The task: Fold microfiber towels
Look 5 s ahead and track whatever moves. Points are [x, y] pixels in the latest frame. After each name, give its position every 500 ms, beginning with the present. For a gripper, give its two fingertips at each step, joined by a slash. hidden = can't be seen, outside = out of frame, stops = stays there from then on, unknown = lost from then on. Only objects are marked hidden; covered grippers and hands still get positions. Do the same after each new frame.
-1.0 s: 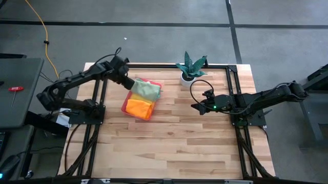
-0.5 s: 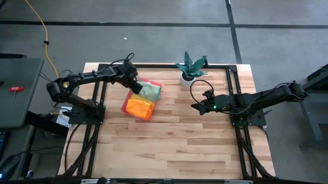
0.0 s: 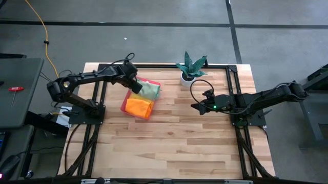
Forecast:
robot's left gripper: [134, 85]/[134, 85] [134, 74]/[134, 74] [135, 80]/[135, 80] [138, 86]/[138, 86] [139, 88]/[139, 88] [143, 78]/[143, 78] [142, 84]/[142, 84] [126, 98]/[126, 98] [127, 103]/[127, 103] [130, 106]/[130, 106] [130, 106]/[130, 106]
robot's right gripper: [191, 106]/[191, 106] [191, 106]/[191, 106] [191, 105]/[191, 105] [191, 105]/[191, 105] [191, 105]/[191, 105] [191, 105]/[191, 105] [189, 97]/[189, 97] [188, 98]/[188, 98] [191, 96]/[191, 96] [194, 96]/[194, 96] [199, 95]/[199, 95]

